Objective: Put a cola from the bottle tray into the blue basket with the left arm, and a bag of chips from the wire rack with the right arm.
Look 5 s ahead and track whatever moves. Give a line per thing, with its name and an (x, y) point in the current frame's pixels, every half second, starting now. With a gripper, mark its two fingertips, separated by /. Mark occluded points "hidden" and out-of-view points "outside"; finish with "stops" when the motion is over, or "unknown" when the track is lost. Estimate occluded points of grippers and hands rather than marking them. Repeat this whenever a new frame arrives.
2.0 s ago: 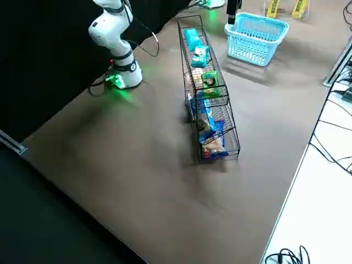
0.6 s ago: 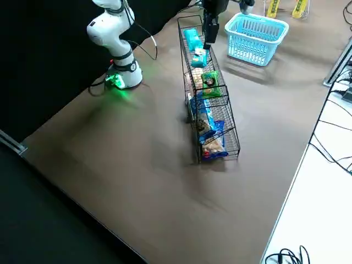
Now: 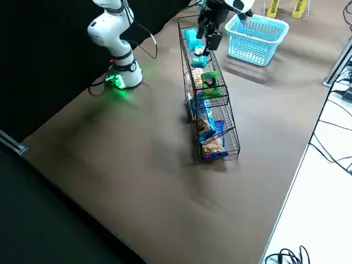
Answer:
teal chip bag: (200, 57) (199, 56) (197, 56) (198, 54) (198, 53) (198, 51) (203, 42) (208, 33) (222, 19) (236, 10) (245, 13)
red cola bottle: hidden hidden hidden hidden hidden hidden hidden hidden hidden (254, 5) (250, 11)
black robot gripper: (205, 55)/(199, 38) (203, 56)/(197, 45) (201, 57)/(196, 52) (201, 54)/(197, 50) (200, 51)/(198, 48) (200, 48)/(199, 46) (205, 39)/(204, 37) (209, 30)/(209, 27) (223, 16)/(223, 14) (236, 8)/(236, 6) (245, 12)/(245, 9)

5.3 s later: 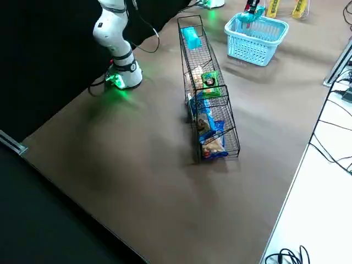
teal chip bag: (251, 15) (252, 17) (254, 20) (257, 22) (261, 23) (264, 24) hidden hidden hidden hidden hidden
red cola bottle: (248, 15) (249, 23) (249, 30) (249, 33) stops
black robot gripper: (251, 14)/(252, 11) (253, 17)/(252, 14) (255, 20)/(253, 17) (257, 22)/(255, 19) (261, 23)/(259, 20) (264, 24)/(262, 22) (266, 26)/(263, 23) (266, 27)/(263, 24) (262, 26)/(260, 22) (256, 26)/(255, 21) (244, 31)/(245, 24)

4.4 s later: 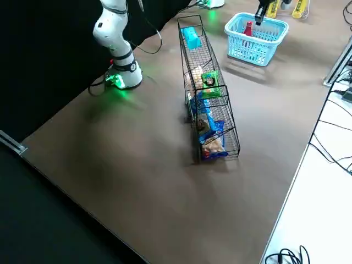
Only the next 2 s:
black robot gripper: (259, 25)/(257, 20) (246, 30)/(247, 23) (234, 35)/(237, 27) (227, 40)/(235, 28) (221, 45)/(234, 29)

